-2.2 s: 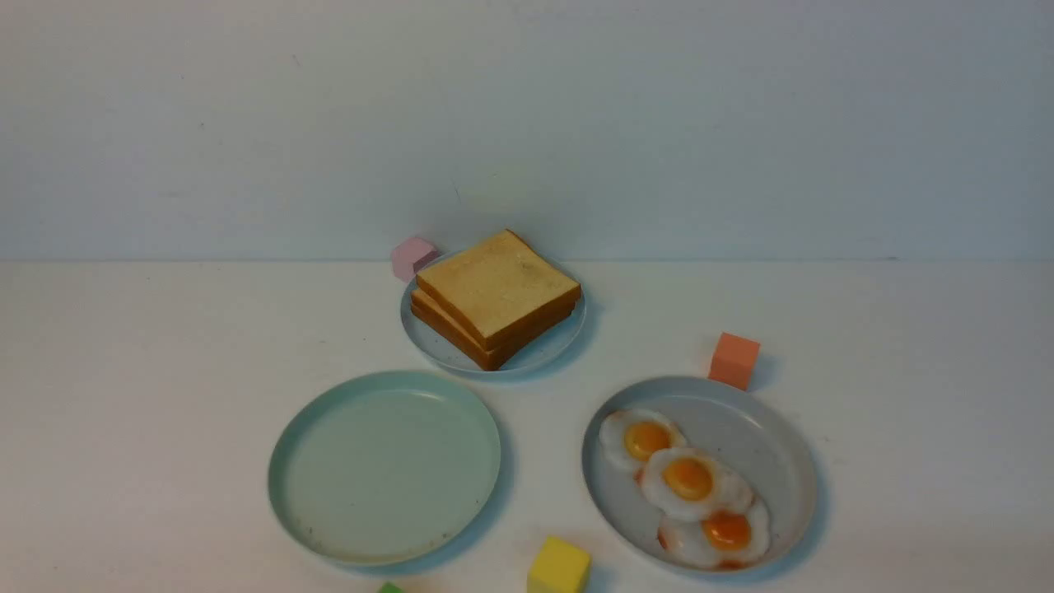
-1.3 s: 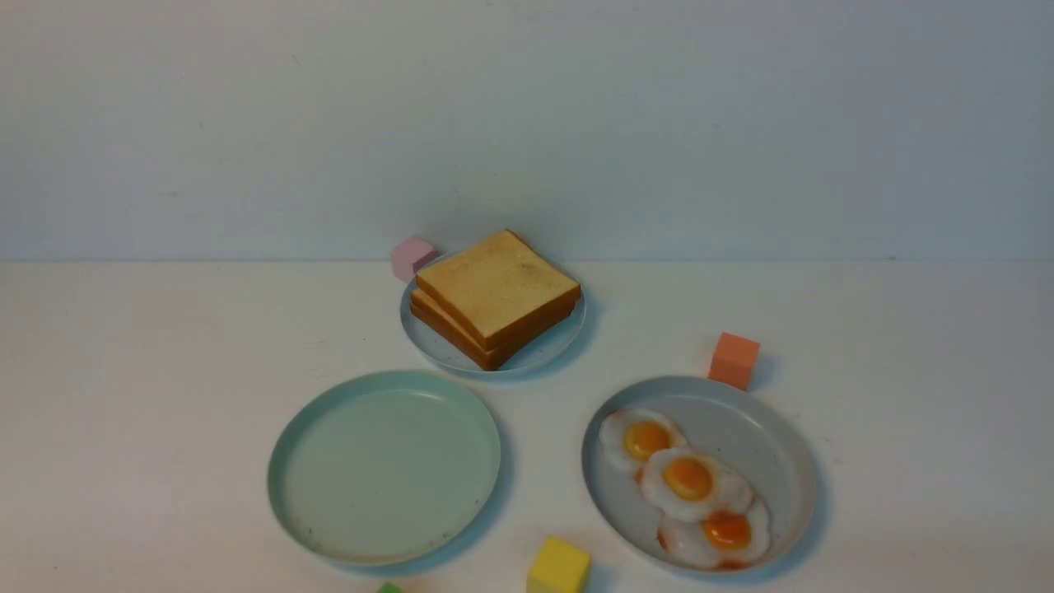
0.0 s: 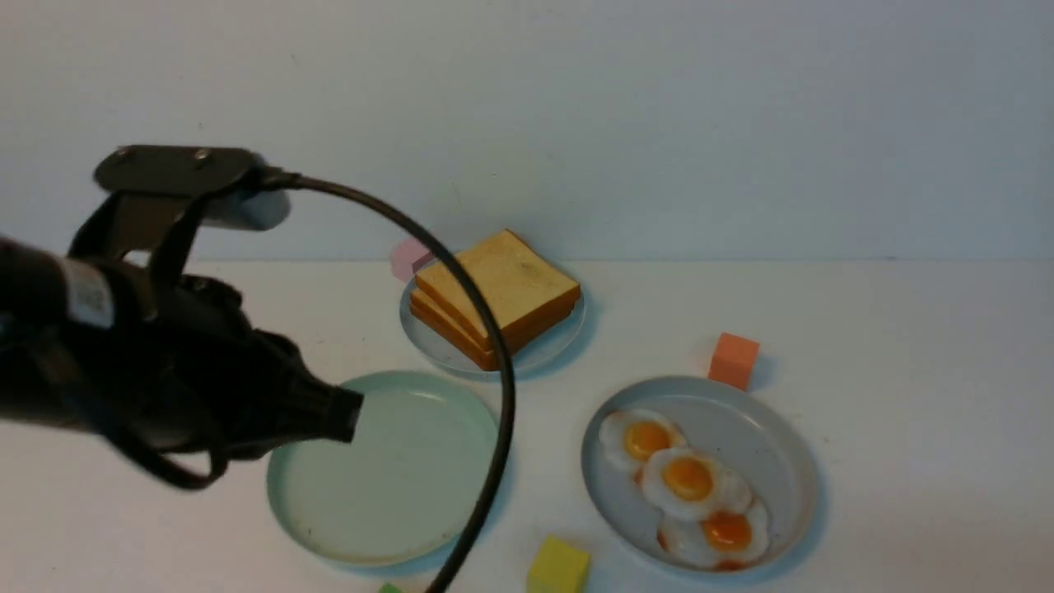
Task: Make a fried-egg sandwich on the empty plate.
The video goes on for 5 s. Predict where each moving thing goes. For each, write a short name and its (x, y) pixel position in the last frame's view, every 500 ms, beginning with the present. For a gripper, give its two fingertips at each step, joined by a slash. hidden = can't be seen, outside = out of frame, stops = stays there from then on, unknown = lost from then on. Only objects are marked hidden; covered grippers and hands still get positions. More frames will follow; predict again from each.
toast slice: (497, 287) (497, 287) (497, 287) (497, 287) (495, 287) (475, 302) (414, 372) (371, 424) (369, 450) (376, 468) (379, 471)
robot's left gripper: (318, 413)/(323, 414) (452, 303)/(452, 303) (524, 302)/(525, 303) (512, 278)/(546, 304) (512, 295)/(538, 316) (525, 274)/(528, 276) (429, 261)/(432, 264) (407, 428)/(410, 432) (406, 470)/(408, 474) (401, 453)/(424, 483) (443, 357)/(451, 361)

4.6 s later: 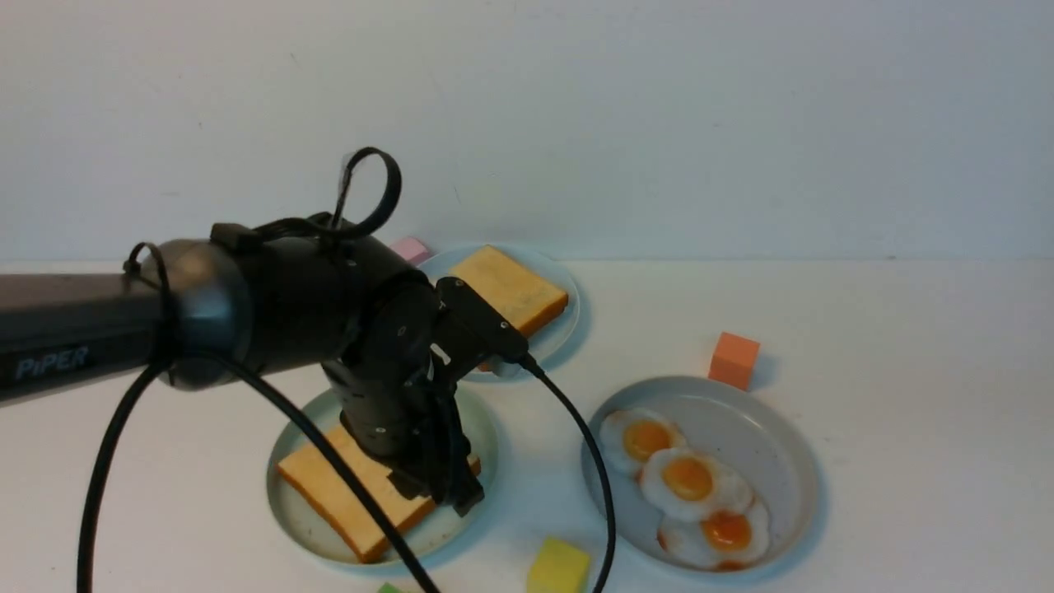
fried egg: (693, 484) (693, 484) (693, 484) (693, 484) (696, 487) (710, 481) (656, 468) (506, 465) (393, 464) (384, 469) (380, 474)
robot's left gripper: (403, 450)/(431, 483) (401, 359)/(401, 359) (223, 530)/(223, 530) (207, 432)/(207, 432) (207, 431)/(207, 431) (211, 442)/(211, 442) (210, 444)/(210, 444) (178, 451)/(178, 451) (150, 492)/(150, 492) (149, 493)/(149, 493) (200, 528)/(201, 529)
robot's right gripper: outside (995, 442)/(1030, 423) (739, 486)/(768, 467) (657, 517)/(720, 459) (639, 519)/(693, 464) (657, 511)/(697, 467) (664, 464)/(707, 417) (377, 432)/(420, 370) (342, 484)/(381, 428) (327, 483)/(380, 412) (531, 296)/(558, 263)

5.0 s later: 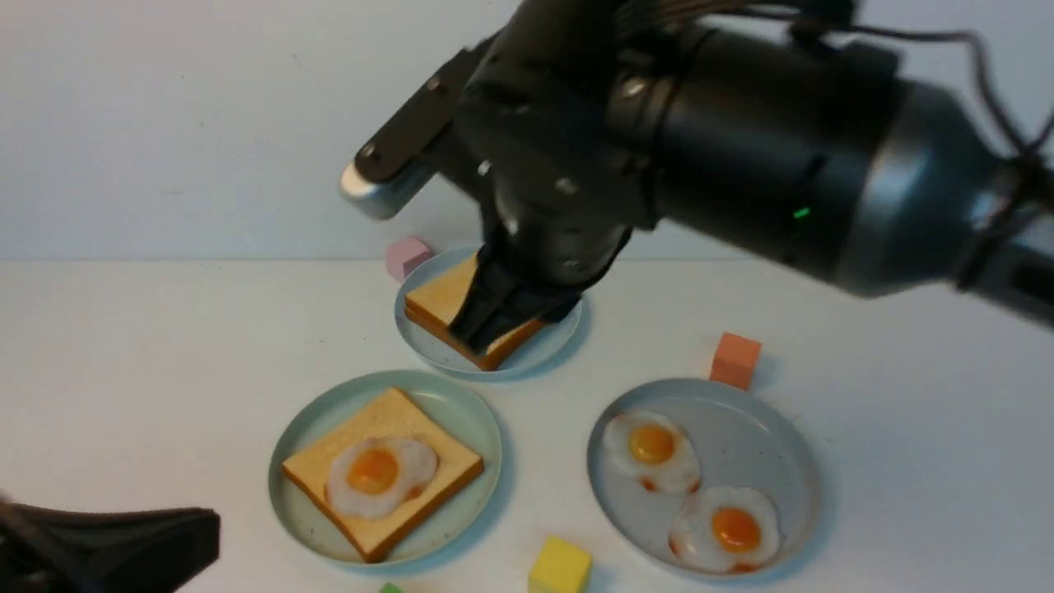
toast slice: (486, 305) (486, 305) (486, 305) (486, 305) (483, 303) (480, 294) (458, 260) (418, 268) (397, 370) (382, 427) (383, 445)
robot's left gripper: (200, 528)/(201, 529) (449, 426)/(449, 426) (531, 318)/(532, 318) (509, 307)/(547, 334) (505, 313)/(532, 336) (513, 325)/(514, 325) (517, 232)/(517, 232) (423, 308)/(423, 308) (412, 406)/(412, 406) (414, 450)/(414, 450) (418, 460)/(423, 466)
robot's right gripper: (531, 296)/(558, 263) (866, 326)/(866, 326) outside outside outside outside outside outside outside outside outside

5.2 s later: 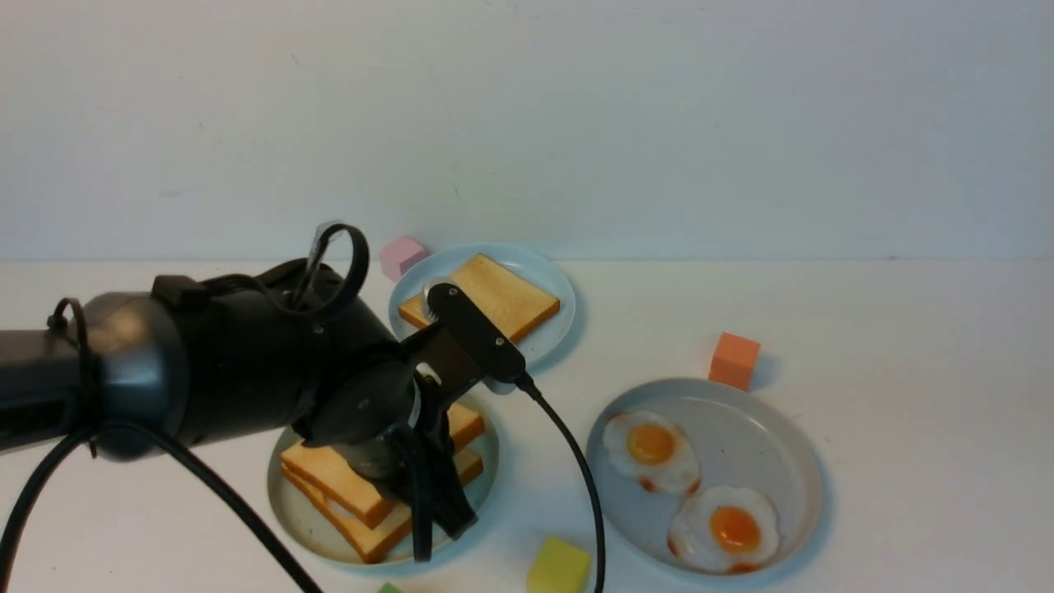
robot's left gripper: (415, 460)/(422, 470) (408, 435)/(438, 466) (280, 397)/(281, 397) (224, 537)/(224, 538) (226, 552)/(226, 552) (226, 553)/(226, 553) (227, 554)/(229, 556) (226, 554)/(230, 556) (206, 523)/(209, 525) outside outside

